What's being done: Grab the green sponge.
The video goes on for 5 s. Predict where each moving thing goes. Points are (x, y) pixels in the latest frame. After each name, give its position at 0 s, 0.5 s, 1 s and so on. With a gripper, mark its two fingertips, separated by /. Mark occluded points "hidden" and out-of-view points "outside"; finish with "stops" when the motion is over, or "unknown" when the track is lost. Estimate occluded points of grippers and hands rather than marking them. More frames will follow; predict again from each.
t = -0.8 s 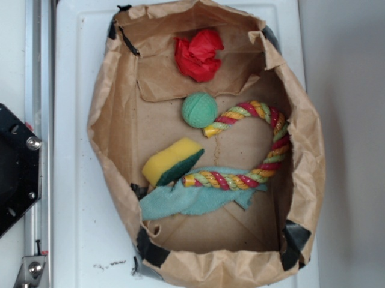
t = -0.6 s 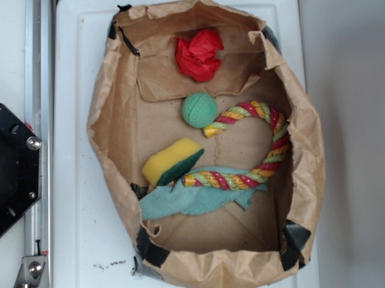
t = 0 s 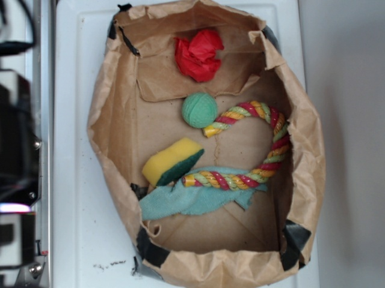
black robot gripper: outside (102, 117)/(171, 111) (108, 109)/(177, 103) (123, 103)/(189, 97) (150, 108)/(215, 94) (166, 115)/(229, 94) (168, 128)/(226, 110) (172, 138)/(225, 124) (162, 146)/(211, 133) (154, 158)/(200, 146) (154, 170)/(194, 159)

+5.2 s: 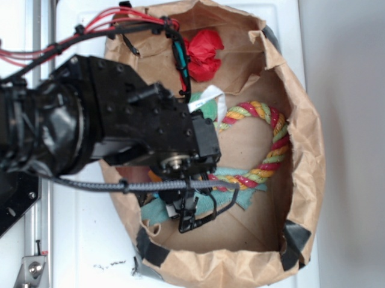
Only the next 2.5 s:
teal cloth: (200, 196) (203, 197) (214, 200) (242, 194) stops
multicolored twisted rope: (244, 147) (245, 149) (251, 161) stops
black robot gripper: (156, 172)/(191, 163) (164, 172)/(199, 165) (189, 174)/(229, 172) (190, 152)/(239, 161) (170, 127)/(224, 142) (129, 114)/(183, 127)

